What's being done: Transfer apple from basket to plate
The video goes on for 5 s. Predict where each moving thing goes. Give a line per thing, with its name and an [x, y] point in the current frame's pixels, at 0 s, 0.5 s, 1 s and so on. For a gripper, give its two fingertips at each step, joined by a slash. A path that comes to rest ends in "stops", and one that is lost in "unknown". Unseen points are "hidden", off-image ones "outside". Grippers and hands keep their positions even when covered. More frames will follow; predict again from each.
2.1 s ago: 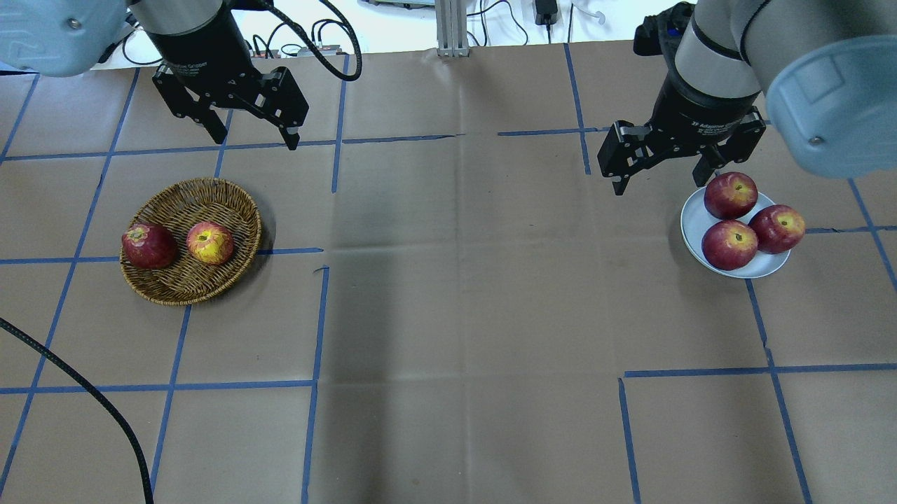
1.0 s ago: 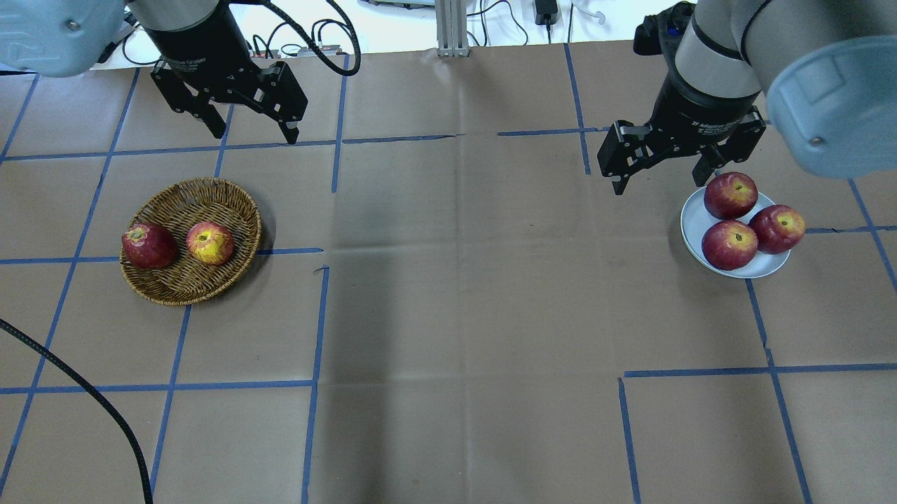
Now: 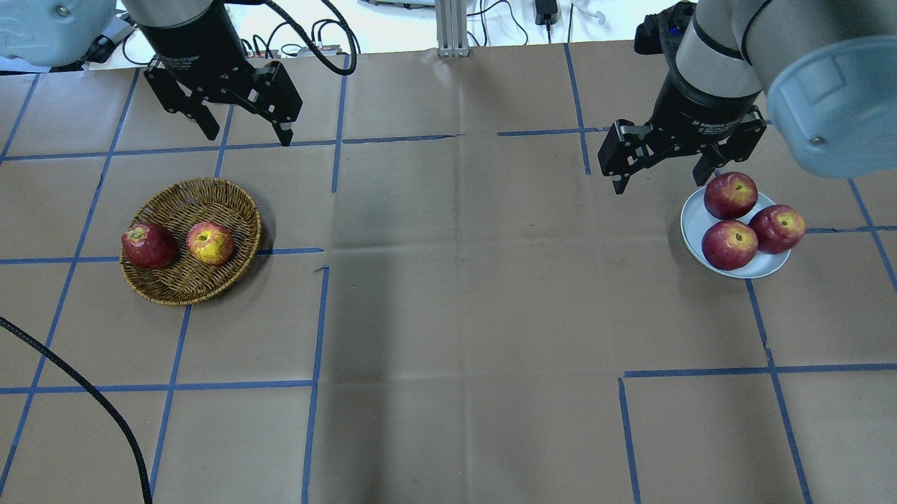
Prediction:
red-yellow apple: [210, 244] [210, 244] [210, 244] [210, 244] [210, 244] [210, 244] [208, 244] [209, 239] [224, 215] [348, 200] [443, 210]
robot's left gripper: [216, 137]/[284, 142] [198, 166]/[264, 168] [187, 176]/[237, 188] [179, 196]/[218, 217] [170, 217]/[207, 235] [182, 232]/[219, 247] [191, 238]/[228, 250] [203, 239]/[228, 247] [231, 205]/[257, 211] [345, 202]/[373, 206] [430, 210]/[459, 211]

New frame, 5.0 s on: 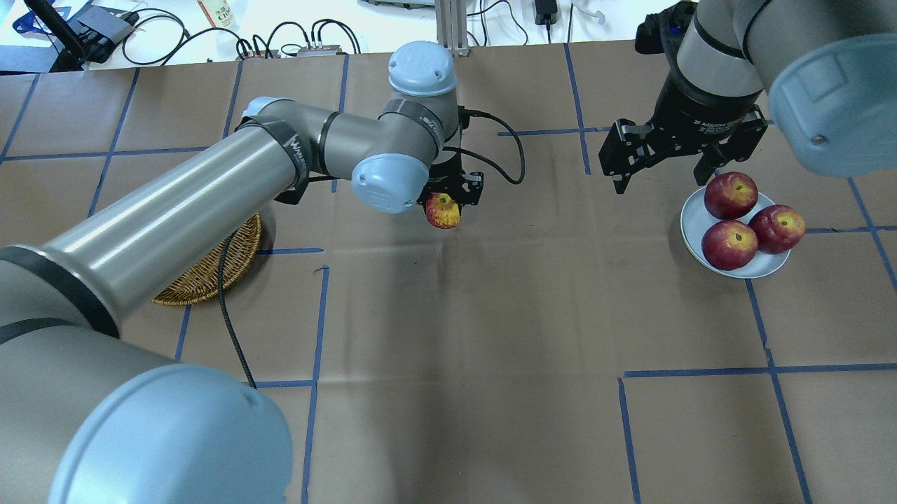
red-yellow apple: [443, 210] [450, 216] [457, 221] [462, 225] stops
robot's left gripper: [428, 209]/[456, 210] [447, 222]/[475, 224] [447, 226]/[476, 229] [436, 214]/[484, 219] [374, 173]/[429, 177] [231, 133]/[295, 139] [196, 125]/[263, 131] [214, 124]/[280, 125] [193, 122]/[261, 126] [194, 129]/[262, 134] [199, 136]/[266, 140]
robot's right gripper: [621, 186]/[695, 179] [622, 186]/[695, 179] [622, 182]/[696, 175] [622, 181]/[696, 174] [617, 178]/[689, 171] [599, 165]/[668, 159] [517, 142]/[583, 138] [448, 156]/[506, 155] [441, 187]/[493, 185] [445, 210]/[494, 208] [446, 218]/[493, 216]

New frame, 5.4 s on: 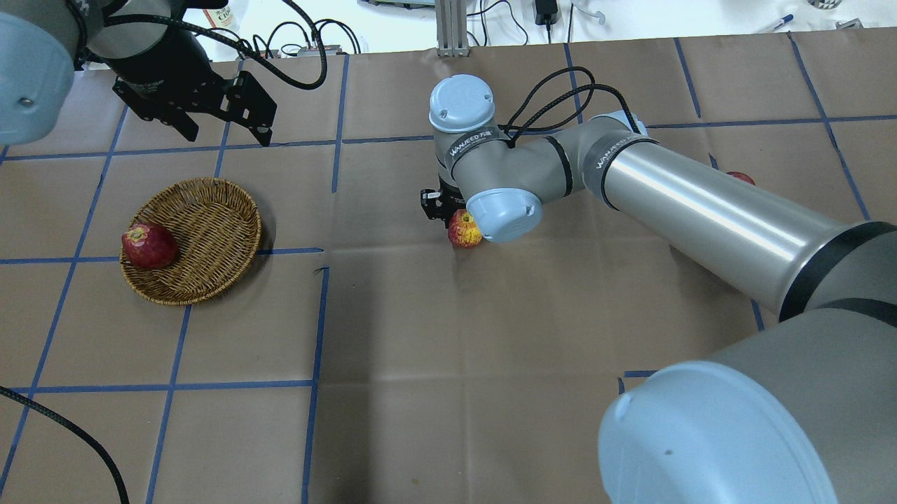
red-yellow apple: [465, 227] [480, 203] [557, 165] [703, 161] [779, 188] [773, 204] [766, 204] [758, 204] stops
robot's right gripper: [452, 221]/[486, 219] [457, 198]/[489, 197] [539, 160]/[576, 156] [684, 159]/[720, 151] [759, 188]/[791, 180] [754, 203]/[786, 195] [751, 206]/[784, 198] [749, 204]/[798, 191] [754, 163]/[809, 147] [698, 137]/[761, 125] [650, 174]/[721, 164]

